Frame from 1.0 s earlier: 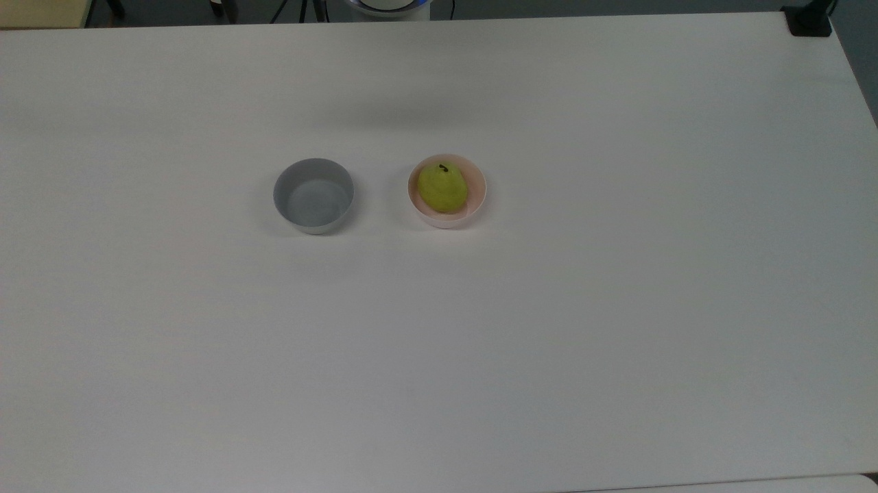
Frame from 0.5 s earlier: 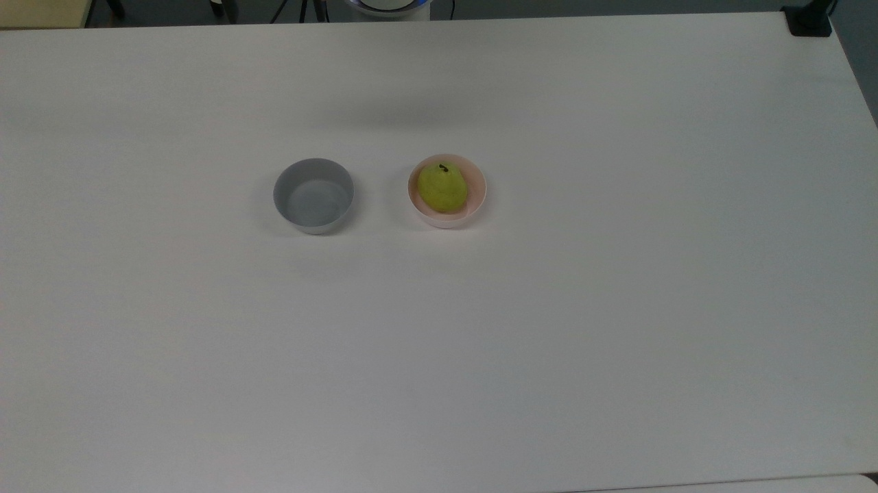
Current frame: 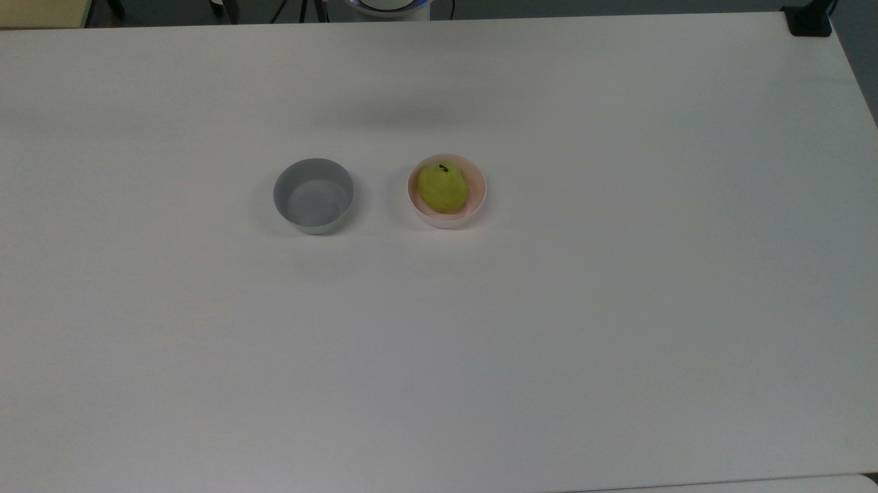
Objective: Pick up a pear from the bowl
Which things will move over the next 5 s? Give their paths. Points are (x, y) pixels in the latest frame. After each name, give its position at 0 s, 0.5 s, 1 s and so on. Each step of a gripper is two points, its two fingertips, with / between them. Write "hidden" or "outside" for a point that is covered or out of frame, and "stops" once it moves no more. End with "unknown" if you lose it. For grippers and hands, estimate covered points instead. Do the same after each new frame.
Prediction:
green pear: (442, 188) (442, 188) (442, 188) (442, 188) (442, 188) (442, 188) (443, 189) (442, 185) (426, 157) (382, 100) (325, 61)
gripper: (238, 23)/(316, 22) (237, 29)/(316, 18) (301, 57)/(372, 34) (384, 115)/(450, 97) (408, 164)/(467, 146) (417, 189)/(473, 172) (428, 201)/(473, 186) (431, 201)/(469, 189) (413, 171)/(456, 159) (361, 110)/(410, 100) (294, 54)/(348, 47)

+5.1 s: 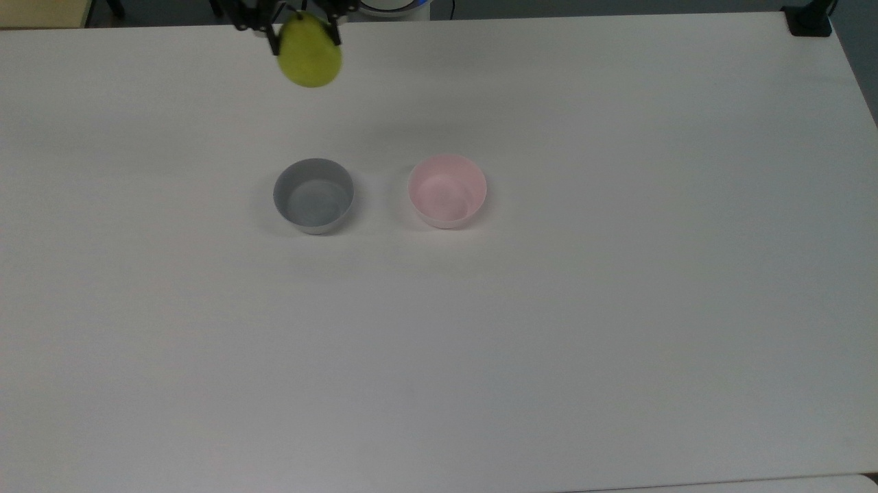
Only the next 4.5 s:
green pear: (309, 51) (231, 91) (202, 183) (194, 231) (200, 252) stops
gripper: (272, 53)/(326, 44) (195, 95)/(249, 86) (173, 183)/(222, 178) (167, 237)/(211, 236) (181, 250)/(222, 250) (171, 247)/(225, 248) (152, 202)/(216, 203) (145, 65)/(213, 64) outside outside

